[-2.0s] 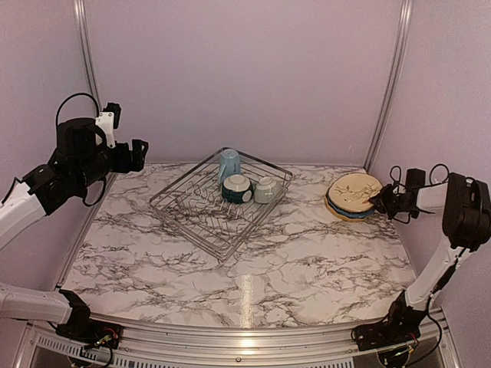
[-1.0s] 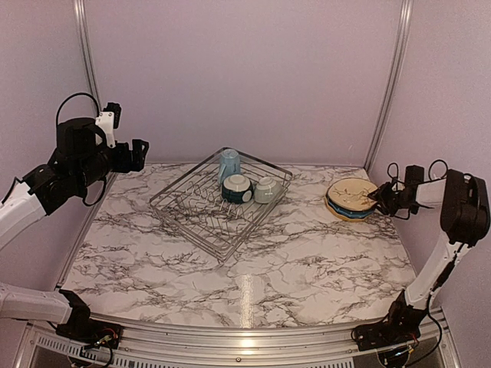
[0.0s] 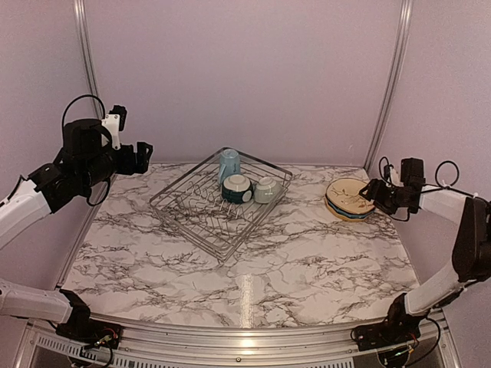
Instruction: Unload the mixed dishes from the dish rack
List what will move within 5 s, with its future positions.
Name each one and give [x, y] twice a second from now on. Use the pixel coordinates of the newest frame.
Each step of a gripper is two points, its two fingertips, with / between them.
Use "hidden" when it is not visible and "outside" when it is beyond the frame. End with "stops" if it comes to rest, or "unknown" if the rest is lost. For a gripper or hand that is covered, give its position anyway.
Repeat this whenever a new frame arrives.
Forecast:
pale green bowl: [267, 190] [267, 190] [267, 190] [267, 190] [267, 190] [267, 190] [267, 190] [266, 186] [263, 181] [260, 175] [254, 172]
robot's left gripper: [120, 146]/[151, 149] [122, 149]/[153, 151] [124, 149]/[154, 151] [126, 150]/[157, 153] [128, 151]/[158, 153] [129, 152]/[159, 155] [128, 152]/[158, 154] [128, 152]/[158, 154] [128, 152]/[158, 154] [129, 152]/[159, 154] [140, 159]/[169, 160]
robot's right gripper: [360, 192]/[373, 202] [298, 166]/[316, 167] [260, 179]/[281, 172] [257, 186]/[276, 178] [259, 185]/[273, 179] [260, 184]/[271, 179] [260, 183]/[271, 178] [261, 176]/[272, 173] [259, 171]/[270, 169] [259, 167]/[270, 168] [260, 159]/[266, 166]

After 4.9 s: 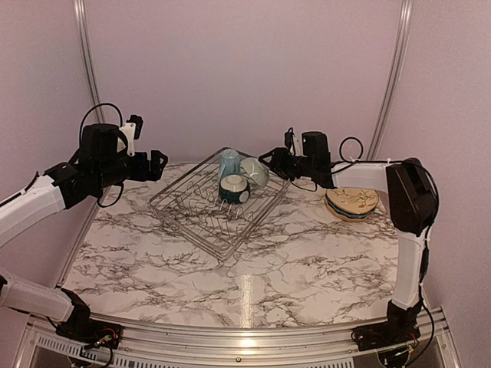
pale green bowl: [255, 172] [250, 172] [236, 177] [229, 177] [223, 177] [214, 178] [157, 176] [107, 221] [108, 235] [110, 238] [113, 232]
robot's left gripper: [137, 157]/[166, 159] [183, 161]/[200, 147] [227, 180]/[232, 160] [230, 168]/[231, 160] [230, 164]/[231, 162] [216, 165]/[217, 164] [169, 164]/[170, 164] [123, 214]/[124, 213] [122, 233]/[124, 232] [123, 235]/[126, 234] [119, 231]/[130, 230]
robot's right gripper: [260, 159]/[267, 165] [258, 158]/[261, 166] [241, 162]/[243, 171] [238, 162]/[241, 169] [239, 159]/[242, 167] [236, 156]/[246, 167] [236, 162]/[250, 170] [236, 158]/[252, 164] [238, 156]/[254, 162] [239, 157]/[256, 163] [240, 161]/[257, 166]

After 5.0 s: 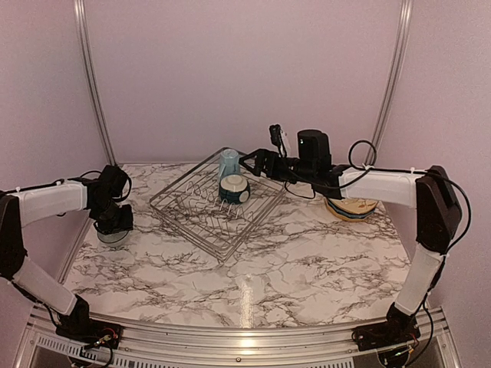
dark teal and cream bowl: [234, 189] [234, 189] [234, 189] [234, 189] [234, 189] [235, 189] [236, 189] [240, 189] [247, 186] [252, 185] [252, 185]
robot's left gripper: [118, 230]/[130, 228] [107, 189]/[127, 183] [119, 127]/[139, 118] [121, 140]/[142, 134] [118, 138]/[139, 132] [121, 140]/[142, 135] [124, 144]/[145, 139] [124, 144]/[146, 139] [124, 145]/[146, 139] [127, 147]/[149, 142] [129, 149]/[150, 143]
robot's right gripper: [240, 162]/[258, 167] [232, 163]/[256, 162] [222, 179]/[249, 172] [221, 180]/[248, 172] [224, 172]/[249, 166] [222, 178]/[246, 172] [227, 178]/[246, 174] [237, 180]/[255, 175] [250, 187]/[270, 178] [246, 185]/[266, 167] [242, 194]/[259, 173]

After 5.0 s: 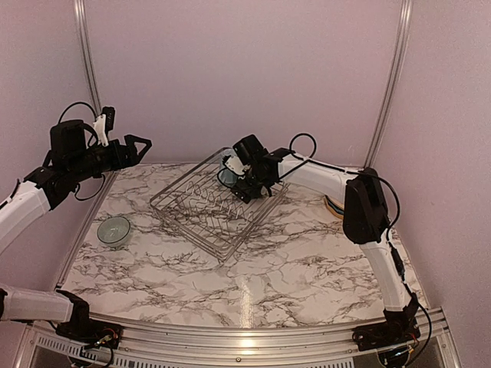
dark teal and cream bowl: [252, 185] [253, 186] [254, 185] [255, 182] [253, 179] [252, 177] [250, 177] [249, 178] [242, 180] [238, 179] [242, 177]
robot's left gripper: [129, 149]/[150, 143] [130, 149]/[151, 144] [131, 150]/[152, 145] [131, 151]/[152, 145] [131, 151]/[152, 145] [132, 152]/[153, 146] [132, 152]/[153, 146] [133, 153]/[154, 147] [134, 153]/[154, 147] [137, 156]/[157, 150] [145, 169]/[166, 162]
robot's right gripper: [242, 194]/[259, 173] [248, 200]/[260, 176] [252, 199]/[260, 174] [253, 195]/[261, 171] [248, 182]/[259, 158] [250, 171]/[262, 149] [250, 174]/[257, 157] [250, 170]/[253, 162] [249, 166]/[249, 166] [249, 165]/[249, 165] [260, 181]/[260, 182]

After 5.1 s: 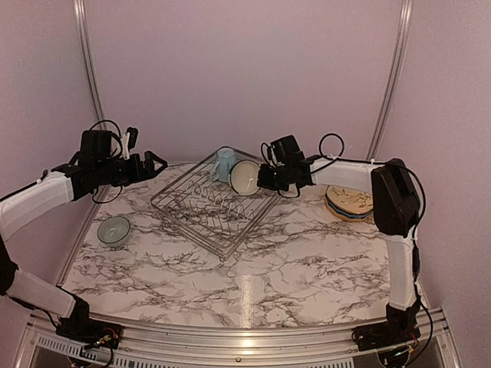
dark teal and cream bowl: [245, 177] [243, 172] [240, 168] [241, 168] [241, 168] [239, 169] [233, 172] [220, 172] [165, 172] [102, 190] [108, 205]
robot's left gripper: [146, 171]/[167, 165] [178, 168]/[203, 162] [196, 156]/[228, 159] [217, 160]/[240, 165] [214, 169]/[230, 172] [219, 168]/[224, 169] [215, 170]/[218, 171] [205, 172]/[208, 172] [154, 181]/[157, 180] [96, 211]/[97, 208] [104, 225]/[105, 223]
robot's right gripper: [259, 182]/[259, 182] [250, 174]/[250, 174] [253, 174]/[253, 174] [256, 172]/[256, 172] [255, 173]/[255, 173] [254, 173]/[254, 173] [245, 167]/[254, 169] [245, 155]/[268, 159] [271, 137]/[295, 143] [271, 138]/[295, 144] [277, 133]/[301, 139]

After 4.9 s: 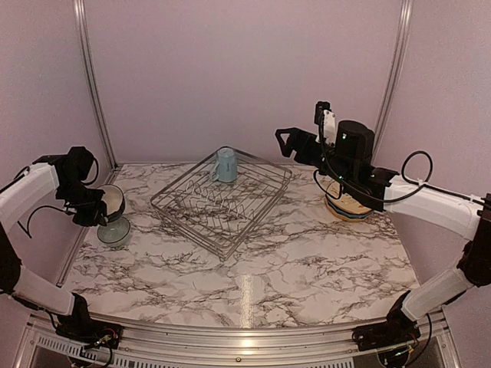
dark teal and cream bowl: [107, 203] [111, 219] [113, 226] stops
robot's left gripper: [104, 224]/[105, 221] [109, 238]/[110, 236] [112, 245]/[113, 243] [109, 245]/[112, 226] [96, 238]/[101, 207] [100, 188]/[114, 162] [151, 169]/[175, 163] [175, 169]/[200, 171] [206, 159]/[223, 161] [208, 168]/[228, 172] [212, 173]/[226, 177]
robot's right gripper: [277, 132]/[301, 139] [279, 136]/[302, 142] [279, 136]/[302, 142] [279, 136]/[302, 142] [276, 140]/[299, 146] [265, 150]/[289, 153] [256, 155]/[280, 156] [258, 154]/[283, 154] [262, 154]/[288, 154] stops

